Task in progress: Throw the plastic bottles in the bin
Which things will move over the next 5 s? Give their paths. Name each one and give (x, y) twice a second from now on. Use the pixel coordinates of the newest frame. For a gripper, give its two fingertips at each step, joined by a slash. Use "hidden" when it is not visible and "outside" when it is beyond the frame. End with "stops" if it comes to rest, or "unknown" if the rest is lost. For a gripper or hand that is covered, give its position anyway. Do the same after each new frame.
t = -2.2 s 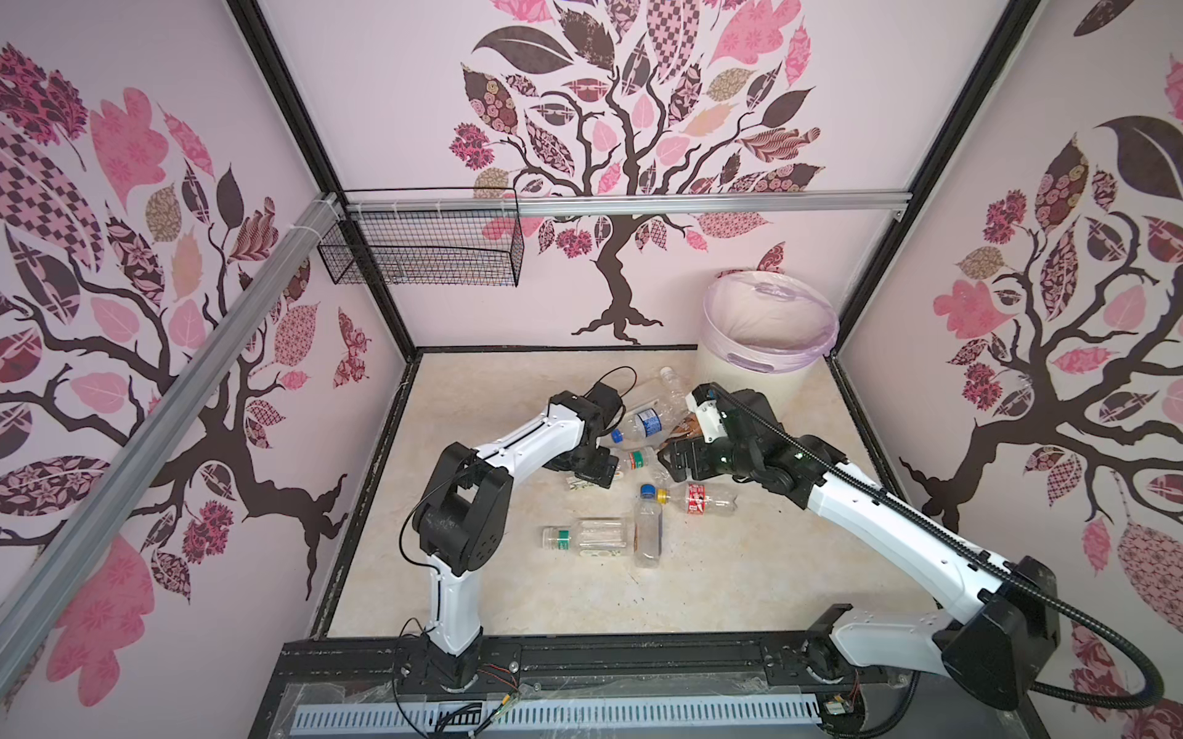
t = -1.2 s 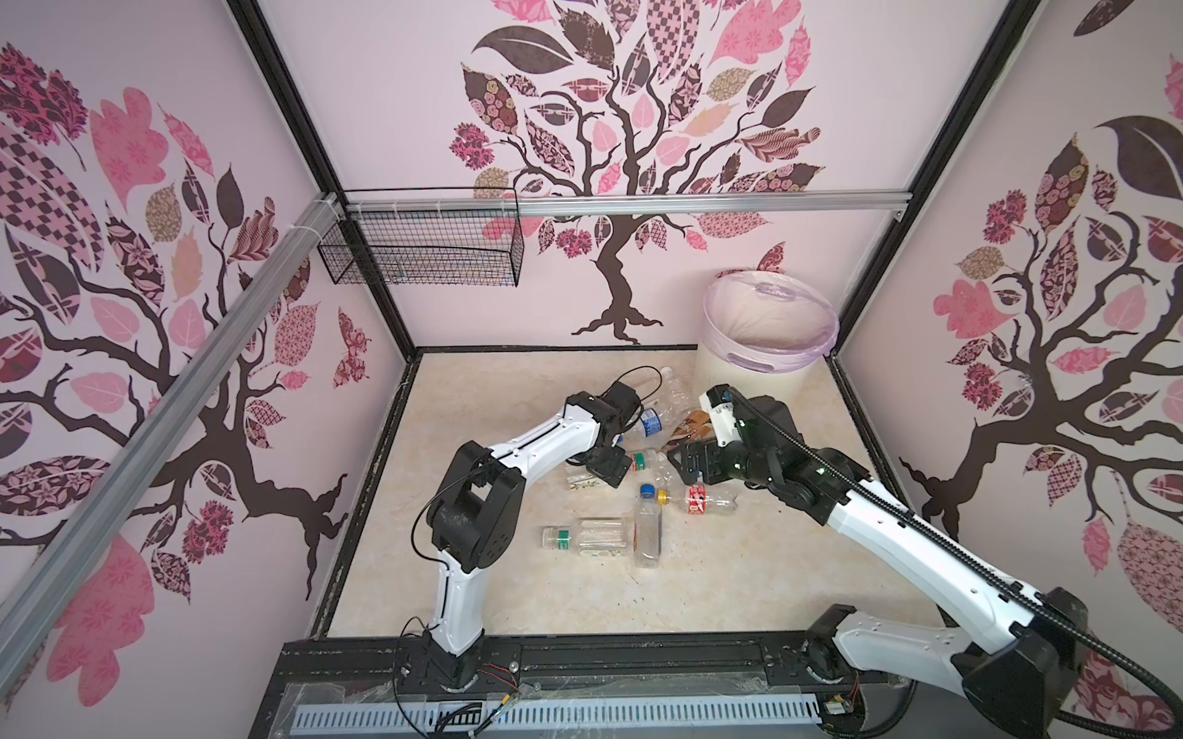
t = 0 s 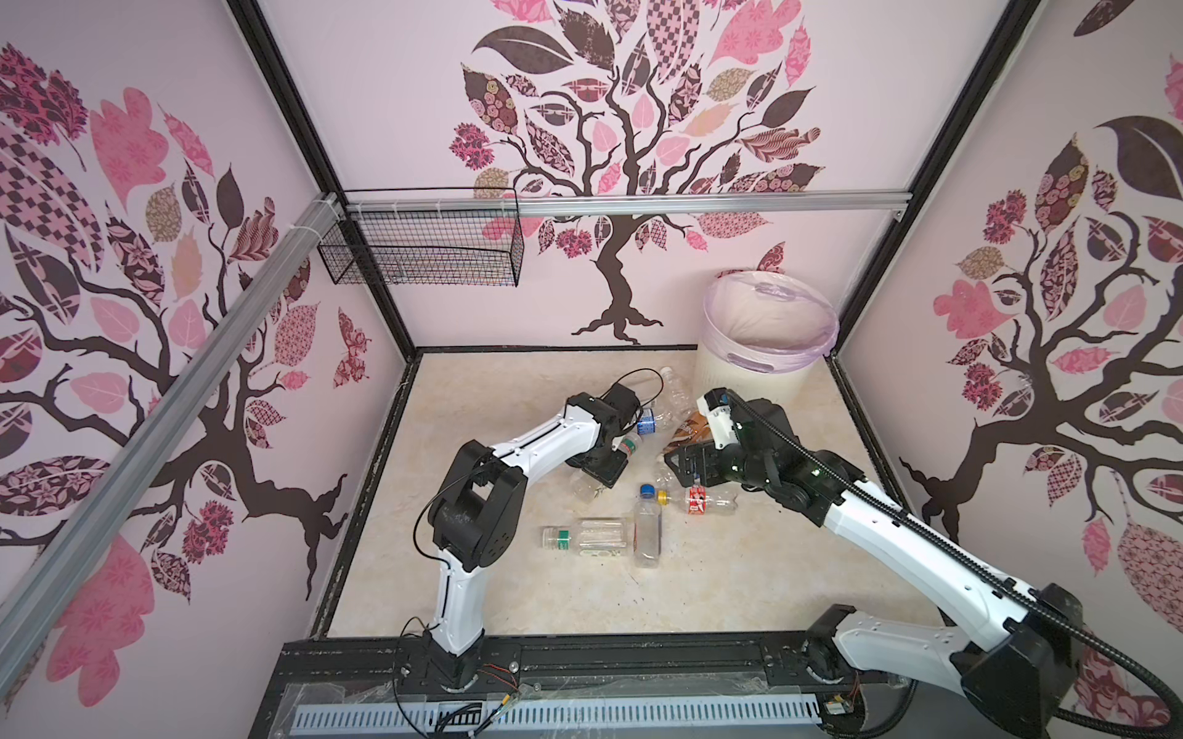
white-labelled bottle with green neck: (601, 471) (604, 469) (614, 445) (627, 422) (634, 410) (637, 408) (655, 386) (728, 290) (796, 208) hidden hidden
robot's left gripper: (584, 465)/(609, 480) (592, 465)/(613, 477) (597, 451)/(619, 460) (610, 430)/(633, 438) (616, 424)/(638, 433) (615, 424)/(639, 433) (602, 414)/(646, 428) (627, 345)/(673, 355) (639, 325)/(686, 335) (629, 334)/(676, 347) (618, 352)/(665, 366)
robot's right gripper: (664, 459)/(705, 449) (662, 450)/(702, 446) (668, 433)/(707, 438) (660, 393)/(692, 404) (637, 371)/(660, 381) (634, 360)/(648, 367) (655, 332)/(672, 335) (729, 229)/(755, 226) (822, 122)/(864, 114) (738, 234)/(796, 233) (747, 214)/(807, 222)

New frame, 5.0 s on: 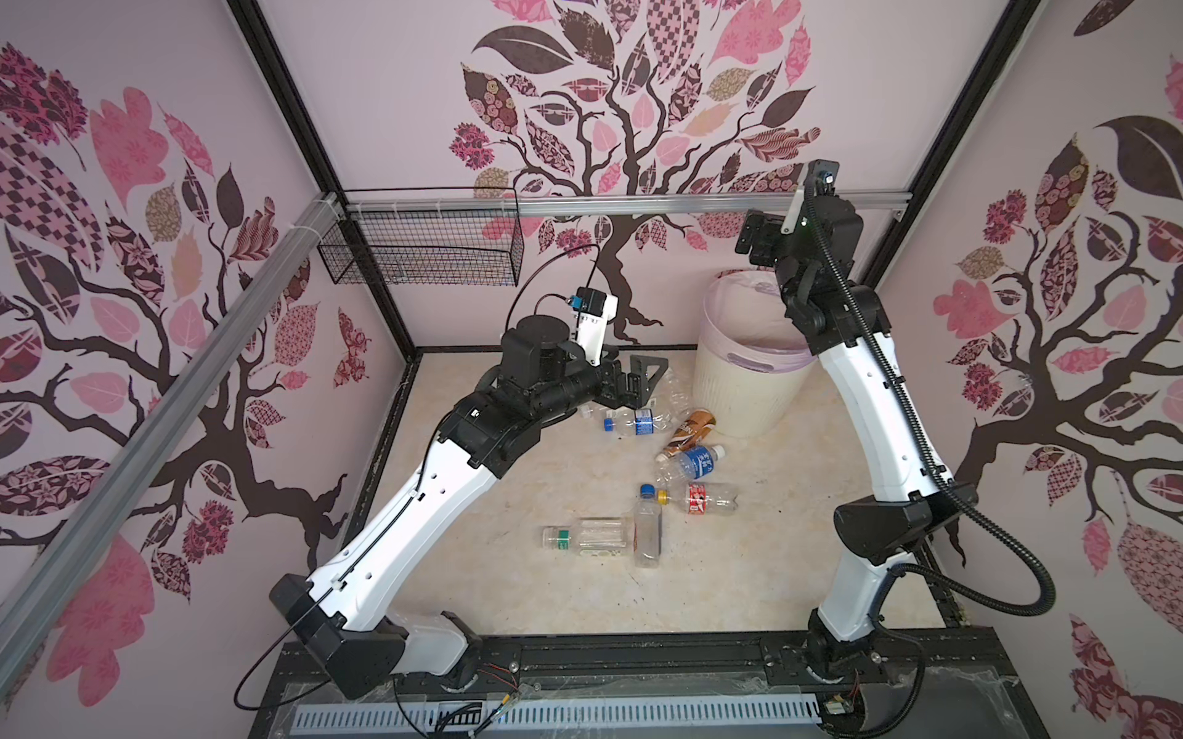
robot's left gripper: (620, 351)/(666, 364) (581, 400)/(627, 402) (553, 479)/(598, 470) (538, 535)/(568, 499) (548, 557)/(570, 514) (553, 553)/(576, 512) (567, 528)/(591, 490) (571, 508)/(597, 477) (560, 511)/(598, 500) stops
robot's right gripper: (749, 212)/(809, 220) (687, 281)/(742, 278) (666, 394)/(713, 385) (651, 423)/(695, 411) (649, 419)/(693, 407) (652, 423)/(696, 411) (652, 423)/(696, 412) (652, 423)/(696, 412) (652, 427)/(696, 417) (657, 426)/(701, 416) (660, 433)/(704, 423)

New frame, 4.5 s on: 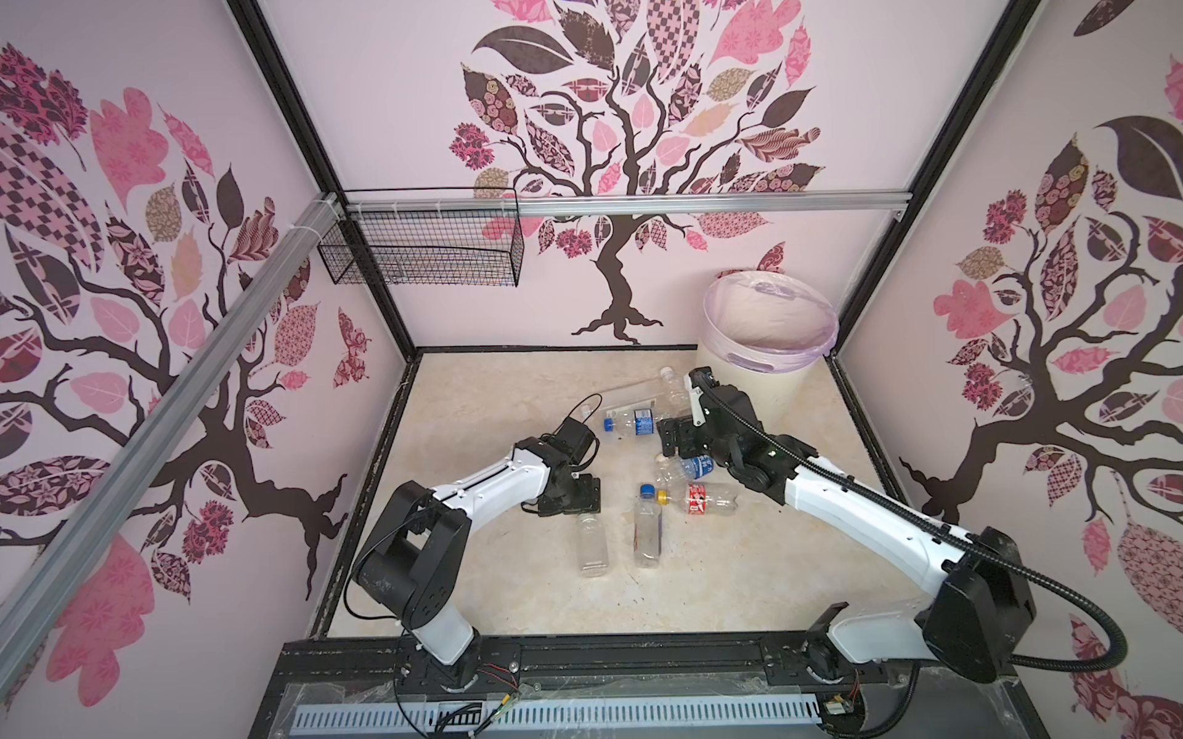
clear square bottle with green band: (591, 538) (584, 540) (579, 523) (586, 421) (601, 401) (608, 394) (613, 393) (645, 371) (737, 242) (817, 176) (767, 334)
robot's left gripper: (562, 510)/(597, 508) (568, 509)/(592, 507) (567, 488)/(585, 486) (572, 383)/(589, 378) (587, 353)/(605, 349) (594, 346)/(612, 341) (593, 347)/(612, 341) (559, 356)/(597, 338) (615, 338)/(660, 338) (639, 308)/(688, 318) (633, 324)/(682, 333)
robot's right gripper: (657, 426)/(701, 416) (660, 434)/(704, 424) (660, 431)/(705, 421) (639, 432)/(678, 422) (619, 398)/(649, 385) (605, 389)/(629, 382) (599, 391)/(617, 385) (621, 389)/(641, 385) (718, 253)/(750, 250) (791, 190)/(832, 189) (752, 267)/(811, 270)

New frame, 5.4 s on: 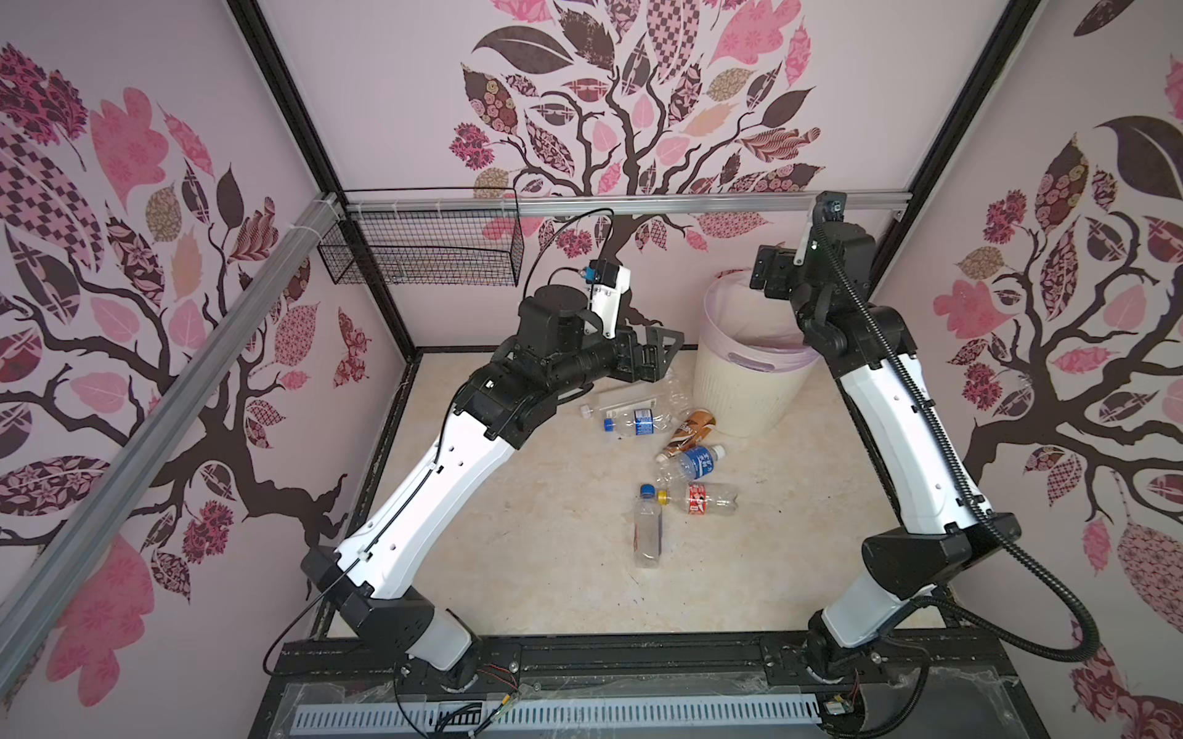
square bottle with blue cap: (647, 527) (647, 527) (647, 527) (647, 527) (640, 524) (639, 522) (634, 511) (614, 475) (619, 456) (627, 451) (627, 449)
robot's left gripper: (633, 330)/(681, 338) (617, 379)/(664, 378) (608, 495)/(654, 489) (612, 528)/(659, 524) (618, 534)/(663, 536) (624, 537)/(661, 540) (628, 525)/(654, 528) (605, 488)/(630, 488) (609, 468)/(634, 472) (617, 463)/(641, 469) (620, 460)/(644, 467)
robot's right gripper: (764, 251)/(825, 256) (730, 296)/(788, 295) (715, 388)/(767, 387) (715, 422)/(764, 419) (725, 431)/(774, 429) (733, 437)/(783, 434) (731, 439)/(781, 436) (711, 437)/(757, 439) (680, 420)/(718, 428) (655, 413)/(682, 420) (637, 411)/(656, 415)

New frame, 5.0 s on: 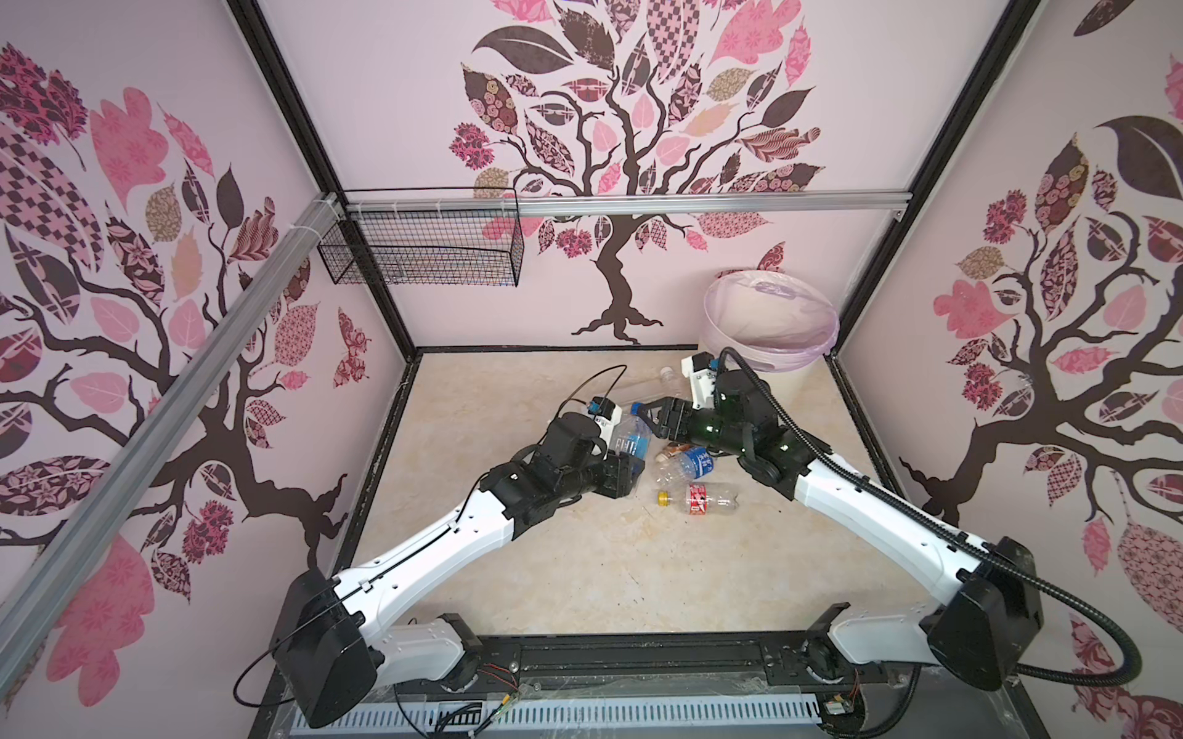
square bottle with blue cap: (627, 449) (627, 449) (643, 424) (671, 382) (757, 260) (797, 188) hidden (747, 334) hidden (745, 334) (745, 334)
robot's left gripper: (620, 460)/(644, 467) (622, 460)/(646, 467) (620, 460)/(647, 467) (612, 434)/(658, 446) (650, 351)/(700, 363) (660, 320)/(712, 334) (649, 341)/(700, 356) (638, 354)/(688, 369) (604, 388)/(648, 387) (599, 438)/(637, 429) (597, 449)/(635, 438)
robot's right gripper: (637, 411)/(656, 415) (625, 413)/(639, 415) (626, 410)/(637, 412) (657, 353)/(672, 353) (763, 209)/(788, 206) (803, 139)/(834, 135) (742, 240)/(803, 237) (750, 220)/(813, 223) (728, 304)/(785, 302) (707, 449)/(756, 442) (710, 493)/(757, 487)

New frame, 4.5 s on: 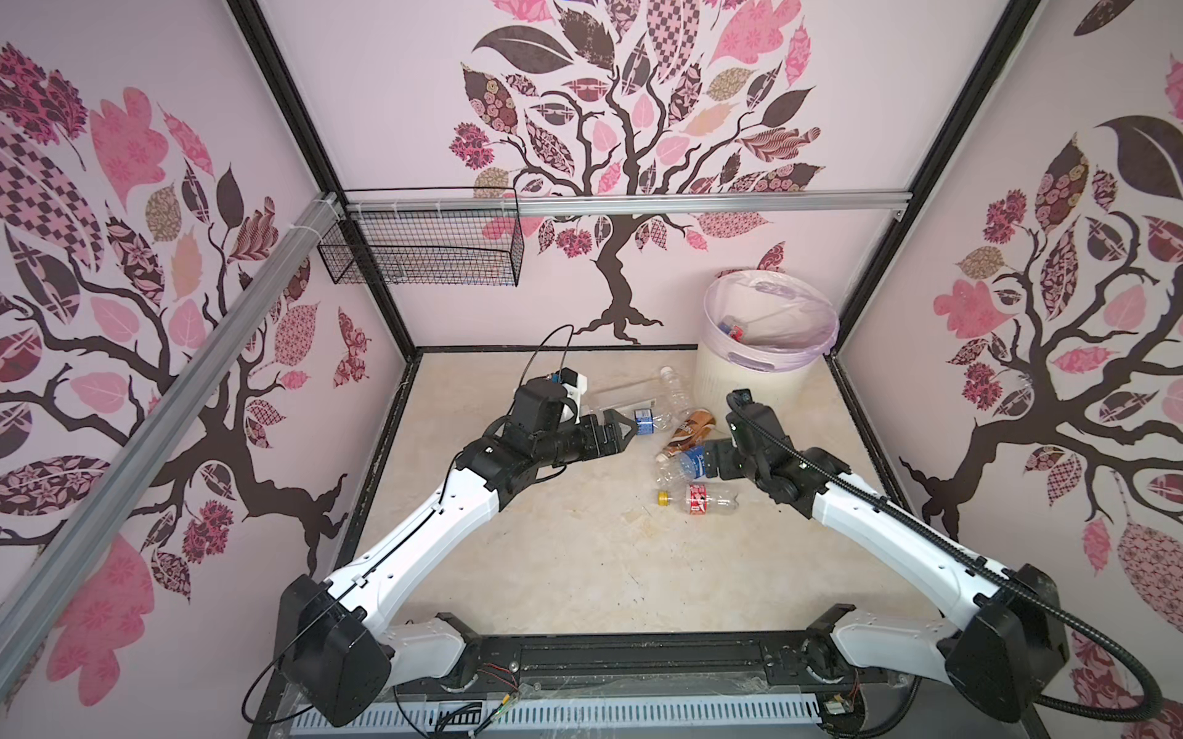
red-labelled bottle with yellow cap: (699, 499) (697, 496) (695, 494) (671, 483) (645, 477) (640, 477) (640, 476) (645, 470) stops
robot's left gripper: (599, 439)/(637, 429) (597, 449)/(635, 438) (591, 451)/(628, 439) (579, 451)/(615, 437) (547, 457)/(580, 436) (554, 479)/(586, 457) (565, 496)/(600, 475) (569, 495)/(607, 479) (572, 477)/(613, 472) (590, 460)/(630, 462) (573, 459)/(613, 449)
robot's right gripper: (707, 449)/(756, 443) (710, 493)/(757, 487) (693, 512)/(738, 503) (666, 495)/(709, 486) (635, 483)/(676, 473) (642, 491)/(683, 480) (649, 491)/(691, 481) (664, 483)/(706, 474) (669, 480)/(712, 471) (673, 487)/(716, 480) (654, 482)/(694, 475)

